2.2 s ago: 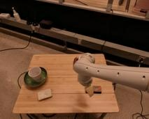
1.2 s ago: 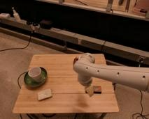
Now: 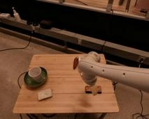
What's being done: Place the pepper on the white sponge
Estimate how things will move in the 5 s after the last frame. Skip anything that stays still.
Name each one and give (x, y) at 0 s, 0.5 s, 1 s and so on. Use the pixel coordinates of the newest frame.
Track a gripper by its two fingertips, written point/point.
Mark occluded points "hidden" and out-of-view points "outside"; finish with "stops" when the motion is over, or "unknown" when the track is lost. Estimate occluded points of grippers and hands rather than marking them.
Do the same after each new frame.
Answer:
robot's right gripper: (95, 95)/(85, 80) (97, 94)/(88, 79) (103, 87)/(93, 73) (106, 78)/(93, 65) (106, 72)/(94, 60) (105, 70)/(93, 59) (101, 62)/(88, 55) (89, 54)/(76, 49) (85, 55)/(73, 50) (85, 54)/(73, 50) (79, 55)/(67, 52)

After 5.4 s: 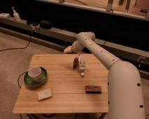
white tube with cap: (81, 66) (81, 66) (83, 66) (84, 66) stops
robot's right gripper: (78, 56)/(66, 54) (77, 58)/(65, 56) (77, 61)/(66, 59) (80, 65)/(68, 62) (79, 64)/(68, 62) (79, 64)/(67, 62) (79, 65)/(67, 63) (77, 66)/(70, 65) (77, 66)/(71, 65) (78, 65)/(71, 63) (77, 64)/(70, 62)

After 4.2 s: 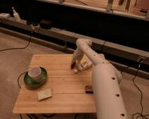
dark red pepper: (74, 64) (73, 64) (73, 64) (72, 64) (69, 60) (64, 58) (52, 65) (43, 73) (43, 80) (48, 84) (46, 88)
robot's right gripper: (78, 66)/(71, 65) (77, 64)/(70, 63) (76, 64)/(69, 63) (74, 65)/(70, 64) (72, 62)/(71, 62) (64, 56)/(63, 56) (57, 59)/(56, 59) (41, 72)/(40, 73) (43, 81)/(43, 82) (48, 82)/(47, 83) (46, 88)/(45, 89)

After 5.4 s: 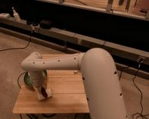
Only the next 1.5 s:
dark red pepper: (44, 92) (44, 93) (45, 95) (45, 96)
robot's right gripper: (44, 92)/(43, 93) (43, 94)/(42, 95) (44, 95)/(43, 96) (49, 93)/(40, 101)

